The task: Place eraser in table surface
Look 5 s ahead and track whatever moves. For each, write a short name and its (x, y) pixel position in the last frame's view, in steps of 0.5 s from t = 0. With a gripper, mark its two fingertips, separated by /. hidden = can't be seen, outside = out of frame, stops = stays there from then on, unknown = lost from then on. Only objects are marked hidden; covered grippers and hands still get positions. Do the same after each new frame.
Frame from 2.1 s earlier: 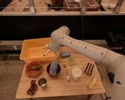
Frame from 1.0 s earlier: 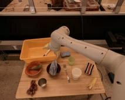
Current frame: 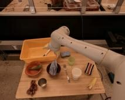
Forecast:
robot's right gripper: (56, 56)/(44, 48) (59, 56)/(47, 48) (71, 55)/(60, 48) (85, 57)/(73, 49) (94, 63)/(81, 55) (93, 63)/(81, 55) (94, 67)/(81, 60) (94, 71)/(82, 65) (94, 71)/(82, 65) (95, 73)/(83, 67) (95, 74)/(83, 68)

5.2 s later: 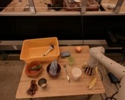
striped eraser: (89, 69) (89, 70) (90, 70) (91, 69) (93, 68) (94, 67) (100, 61) (103, 58) (105, 56) (101, 56) (98, 56)
robot's right gripper: (95, 73)/(83, 67) (95, 73)/(83, 67) (91, 72)/(87, 69) (89, 70)/(89, 70) (90, 70)/(89, 70) (93, 67)/(92, 66) (99, 59)/(98, 59) (104, 57)/(103, 57) (104, 56)/(103, 55) (101, 55)/(100, 55) (96, 56)/(95, 56)

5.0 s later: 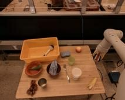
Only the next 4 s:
striped eraser: (98, 56) (95, 58) (93, 60) (91, 61) (90, 62) (89, 63) (88, 64) (88, 65) (88, 66)
robot's right gripper: (96, 56)/(95, 56) (94, 58)/(93, 58) (92, 59)/(91, 59) (90, 61)/(89, 60) (89, 62)/(88, 61) (88, 62)/(88, 62) (90, 65)/(84, 62) (93, 66)/(81, 61) (92, 66)/(81, 61)

